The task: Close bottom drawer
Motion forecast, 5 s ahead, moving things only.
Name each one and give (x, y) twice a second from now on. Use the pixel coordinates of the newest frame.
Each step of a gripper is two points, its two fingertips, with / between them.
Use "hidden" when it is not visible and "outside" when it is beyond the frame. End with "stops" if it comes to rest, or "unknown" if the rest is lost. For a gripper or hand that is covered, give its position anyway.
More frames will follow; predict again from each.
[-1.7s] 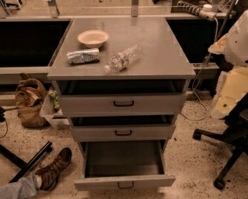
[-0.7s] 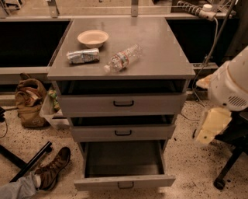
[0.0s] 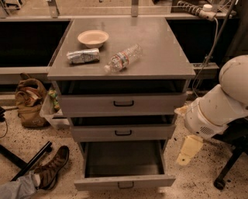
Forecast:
white robot gripper with yellow fingers: (175, 111)/(179, 164) (171, 119)/(174, 170) (163, 135)/(164, 184) (156, 151)/(154, 195) (154, 155)/(151, 197) (155, 159)/(152, 197) (157, 165)/(154, 197) (156, 171)/(153, 197) (153, 176)/(151, 197) (150, 182)/(148, 197) (148, 189)/(147, 197)

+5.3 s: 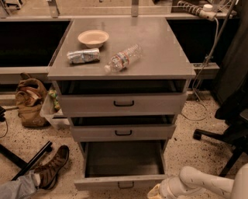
gray drawer with black handle: (124, 166) (124, 166) (124, 166) (124, 166) (124, 166) (124, 166) (124, 166) (124, 164) (124, 160) (124, 158) (124, 151)
white robot gripper with yellow fingers: (148, 195)/(148, 197) (148, 197)/(148, 197) (145, 197)/(146, 197) (142, 197)/(142, 197) (139, 197)/(140, 197) (139, 195)/(139, 197) (139, 191)/(139, 193) (136, 186)/(137, 188) (133, 180)/(133, 182) (132, 178)/(132, 180) (129, 169)/(129, 171)

